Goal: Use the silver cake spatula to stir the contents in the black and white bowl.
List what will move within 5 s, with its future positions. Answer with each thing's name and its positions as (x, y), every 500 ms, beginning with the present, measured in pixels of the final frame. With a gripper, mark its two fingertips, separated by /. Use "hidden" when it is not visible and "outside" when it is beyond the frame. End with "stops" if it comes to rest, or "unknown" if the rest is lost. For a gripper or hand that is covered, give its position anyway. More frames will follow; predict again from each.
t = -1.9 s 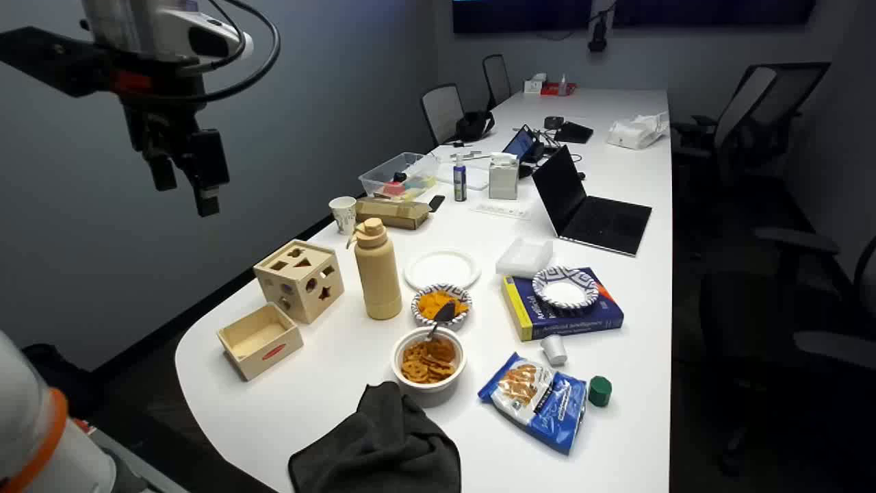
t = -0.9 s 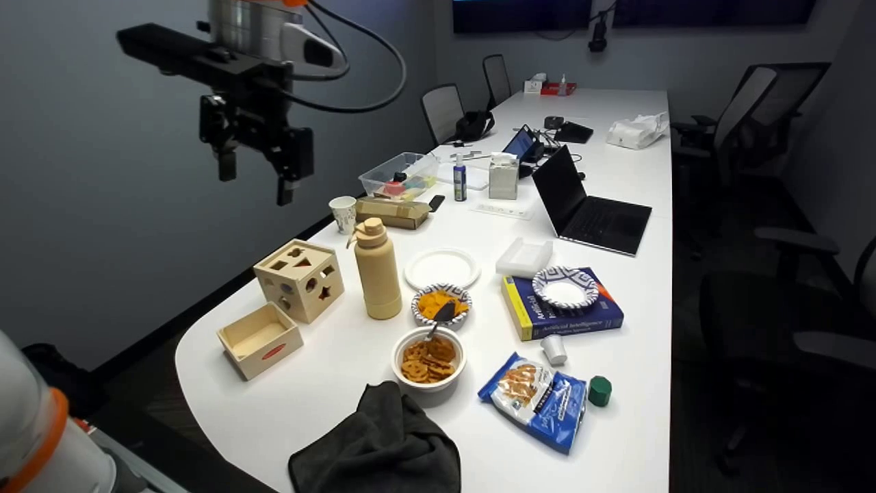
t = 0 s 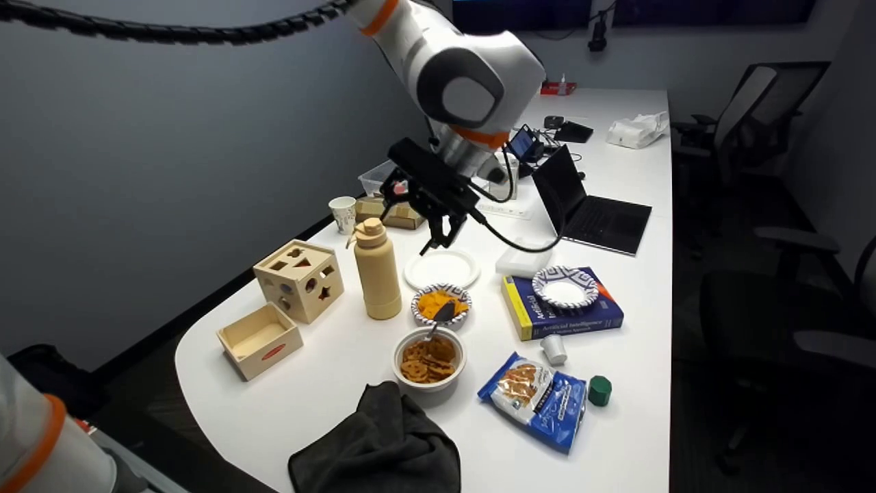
silver cake spatula: (438, 323) (438, 323) (438, 323) (438, 323) (438, 323) (438, 323) (438, 324) (436, 327) (432, 328) (427, 313) (423, 287)
gripper: (421, 253)/(384, 222) (434, 307)/(405, 270) (426, 332)/(402, 293) (424, 346)/(405, 306) (429, 350)/(411, 311) (426, 351)/(410, 313) (418, 350)/(407, 322) (413, 339)/(412, 334) (411, 335)/(411, 334) (406, 312)/(405, 310) (401, 283)/(401, 281)

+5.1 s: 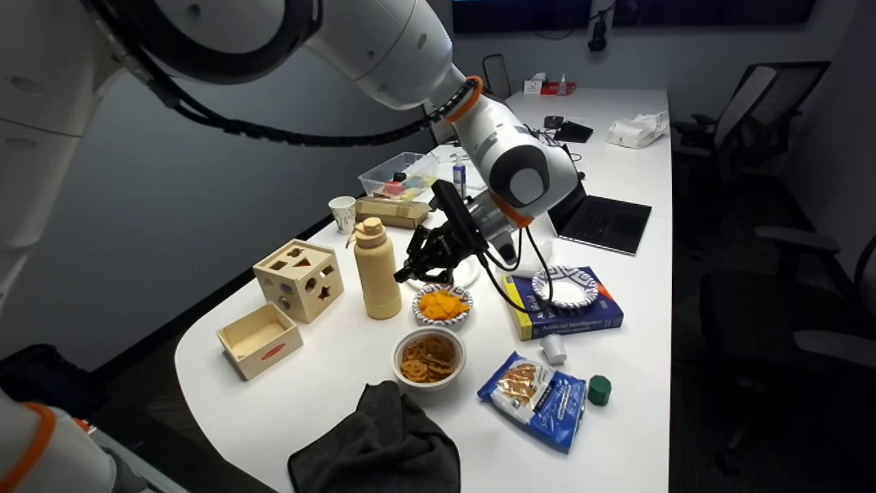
silver cake spatula: (423, 283) (407, 294) (416, 303) (407, 300) (407, 294) (411, 293) (416, 296) (420, 299) (423, 301) (414, 299) (408, 297)
gripper: (398, 283)/(398, 281) (381, 291)/(381, 290) (388, 300)/(387, 299) (380, 297)/(379, 296) (380, 291)/(379, 290) (384, 290)/(383, 289) (394, 289)/(394, 288) (407, 294)/(406, 293) (390, 294)/(390, 293) (378, 294)/(377, 293) (380, 289)/(380, 288)

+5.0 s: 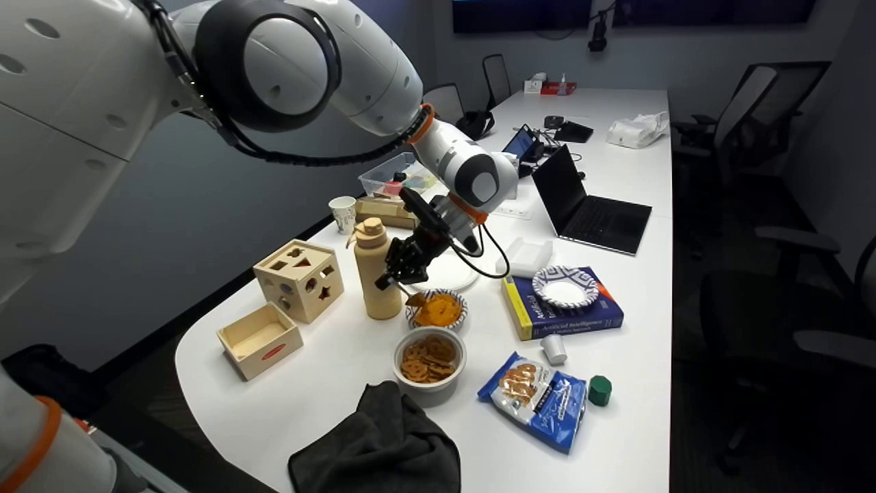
silver cake spatula: (408, 297) (429, 297) (435, 303) (423, 302) (411, 302) (412, 302) (426, 304) (431, 306) (419, 308) (416, 307) (425, 302)
black and white bowl of chips: (437, 311) (443, 312) (446, 319) (441, 321) (436, 323) (436, 325) (440, 327) (444, 328) (444, 328) (444, 324) (448, 316)
gripper: (380, 289)/(380, 288) (401, 293)/(400, 292) (402, 300)/(402, 299) (390, 298)/(390, 297) (377, 295)/(376, 295) (384, 289)/(384, 289) (399, 292)/(399, 291) (398, 295)/(398, 294) (385, 298)/(385, 297) (386, 295)/(386, 295) (395, 292)/(394, 291)

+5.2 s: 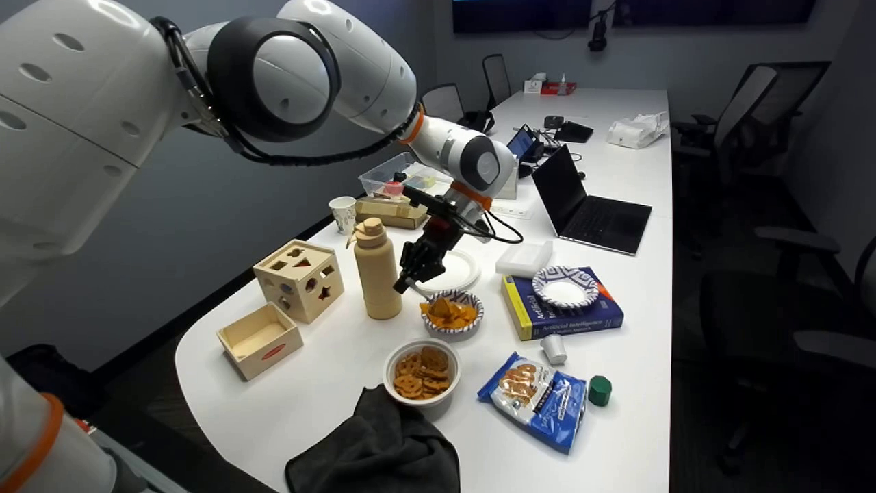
silver cake spatula: (430, 300) (440, 299) (431, 312) (415, 310) (421, 308) (433, 306) (428, 310) (420, 311) (419, 309) (427, 305) (433, 306)
black and white bowl of chips: (453, 314) (460, 312) (458, 315) (448, 325) (448, 325) (449, 326) (449, 327) (443, 327) stops

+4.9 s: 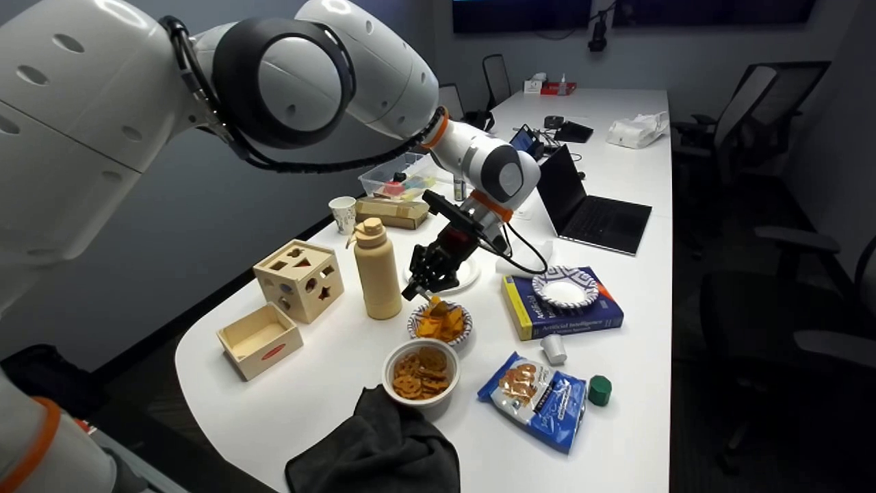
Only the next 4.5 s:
silver cake spatula: (433, 303) (433, 316) (430, 324) (426, 333) (423, 339) (418, 340) (414, 341) (413, 344) stops
gripper: (407, 300)/(406, 299) (408, 316)/(407, 315) (411, 324)/(410, 323) (404, 332)/(403, 331) (400, 339)/(400, 338) (394, 339)/(393, 337) (391, 339)/(391, 338) (392, 343)/(391, 342) (395, 356)/(389, 335) (405, 364)/(392, 321)

